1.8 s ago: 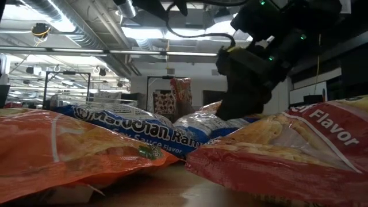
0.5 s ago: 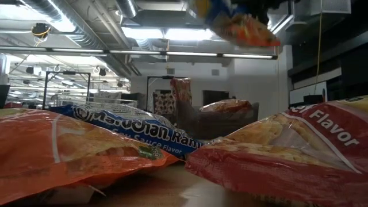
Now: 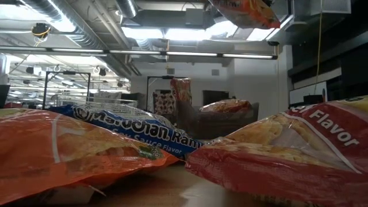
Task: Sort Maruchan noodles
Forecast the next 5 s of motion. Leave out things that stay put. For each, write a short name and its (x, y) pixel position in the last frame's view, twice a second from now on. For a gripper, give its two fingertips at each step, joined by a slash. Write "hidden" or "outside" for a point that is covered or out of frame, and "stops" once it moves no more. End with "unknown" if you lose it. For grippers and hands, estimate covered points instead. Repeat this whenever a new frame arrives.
orange ramen packet with yellow label: (246, 10) (250, 9) (253, 8) (254, 6) (254, 4) (249, 6) (240, 26) (234, 56) (229, 84) (224, 113) (222, 124)
robot's right gripper: outside outside outside outside outside outside outside (242, 10)/(240, 20) (247, 22)/(245, 31) (245, 24)/(244, 32) (245, 28)/(245, 35)

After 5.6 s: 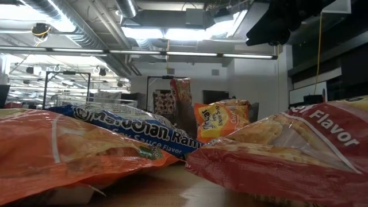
blue soy sauce ramen packet: (128, 130) (128, 130) (128, 130) (128, 130) (128, 130) (128, 130) (128, 130) (134, 131) (145, 132) (152, 118) (86, 49)
robot's left gripper: outside outside outside outside outside outside (147, 84)/(147, 73) (132, 136)/(135, 132) (132, 145)/(135, 140) (160, 118)/(160, 118) outside
robot's right gripper: (246, 37)/(247, 43) (247, 37)/(247, 43) (249, 40)/(249, 47) (251, 39)/(250, 46) (256, 23)/(250, 34) (271, 39)/(249, 57) (264, 79)/(240, 90) (263, 79)/(240, 91) (257, 82)/(238, 91) stops

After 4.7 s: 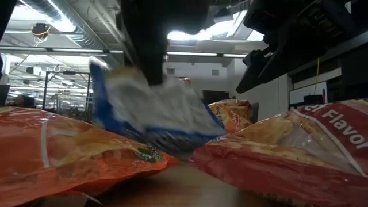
blue soy sauce ramen packet: (153, 112) (86, 49) hidden hidden hidden hidden hidden hidden hidden hidden hidden
robot's left gripper: (155, 85)/(155, 85) outside outside outside outside outside outside outside outside outside outside
robot's right gripper: (257, 82)/(238, 91) (257, 81)/(238, 91) (255, 80)/(237, 91) (252, 79)/(236, 90) (252, 79)/(236, 90) (251, 80)/(236, 90) (252, 80)/(235, 90) (251, 80)/(235, 90) (272, 93)/(249, 101) (335, 137)/(323, 134) (362, 114)/(351, 119)

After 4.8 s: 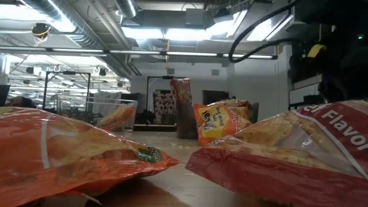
blue soy sauce ramen packet: hidden hidden hidden hidden hidden hidden hidden hidden (270, 118) (240, 82) (225, 32)
robot's left gripper: outside outside outside outside outside outside outside (148, 12)/(158, 2) (158, 10)/outside outside outside
robot's right gripper: (350, 134)/(338, 133) (359, 89)/(357, 105) (367, 120)/outside outside (313, 115)/(313, 116) (261, 49)/(261, 49) (314, 122)/(301, 132) (311, 145)/(306, 149) (277, 120)/(277, 120) (235, 54)/(235, 54) (234, 0)/(234, 0)

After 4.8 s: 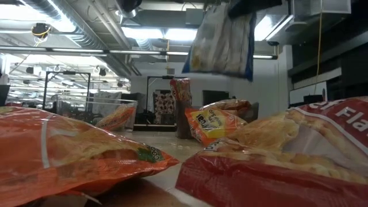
blue soy sauce ramen packet: (221, 41) (230, 18) (233, 3) (231, 1) (223, 3) (214, 2) (205, 4) (192, 10) (145, 9) (56, 13) hidden
robot's left gripper: outside outside outside outside (230, 0)/outside outside outside (217, 6)/(217, 5) (143, 4)/(143, 3) outside outside
robot's right gripper: (228, 16)/(228, 16) outside outside outside outside outside outside outside outside outside outside

